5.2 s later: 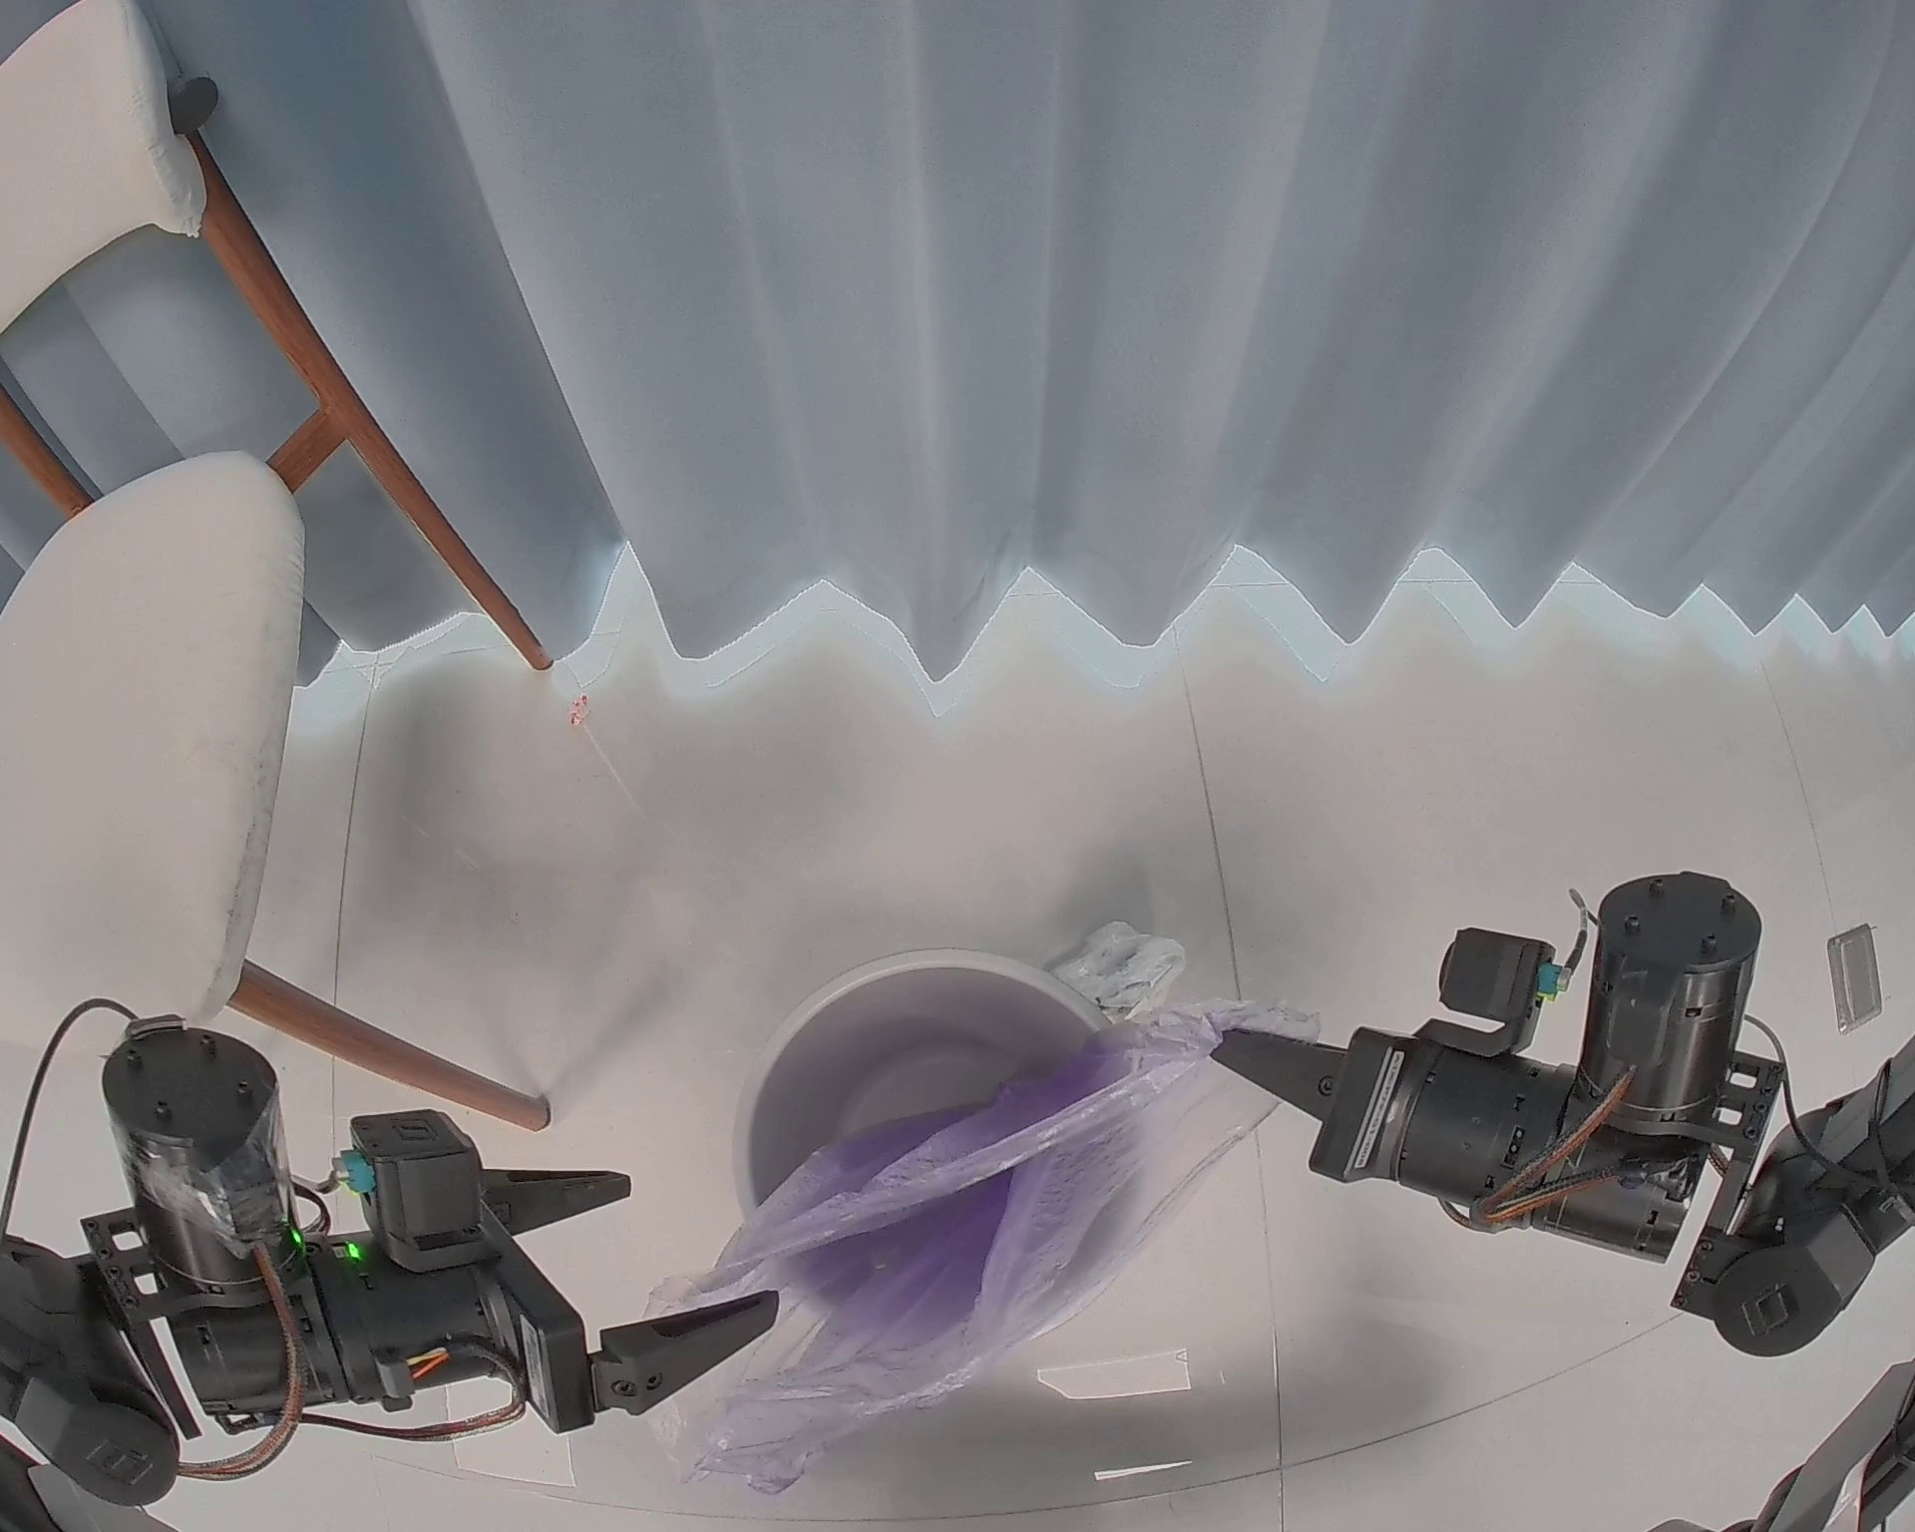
purple plastic bag: (939, 1242) (933, 1219) (926, 1195) (915, 1169) (937, 1164) (962, 1169) (972, 1133) (980, 1087) (979, 1050) (966, 1027) (953, 1004)
robot's left gripper: (629, 1187)/(768, 1302) (652, 1229)/(789, 1327) (734, 1235)/(741, 1238) (775, 1156)/(782, 1157) (781, 1165)/(789, 1166) (781, 1177)/(788, 1178) (768, 1159)/(776, 1161) (701, 1110)/(709, 1111) (724, 1025)/(732, 1025) (722, 968)/(729, 965) (701, 975)/(707, 973)
robot's right gripper: (1223, 1052)/(1229, 1052) (1230, 1033)/(1236, 1034) (1213, 1027)/(1220, 1028) (1158, 986)/(1164, 986) (1109, 1028)/(1202, 1060) (1088, 1125)/(1189, 1149) (1172, 1116)/(1178, 1117) (1232, 1049)/(1238, 1050) (1216, 956)/(1220, 958) (1224, 905)/(1228, 909) (1231, 932)/(1235, 936)

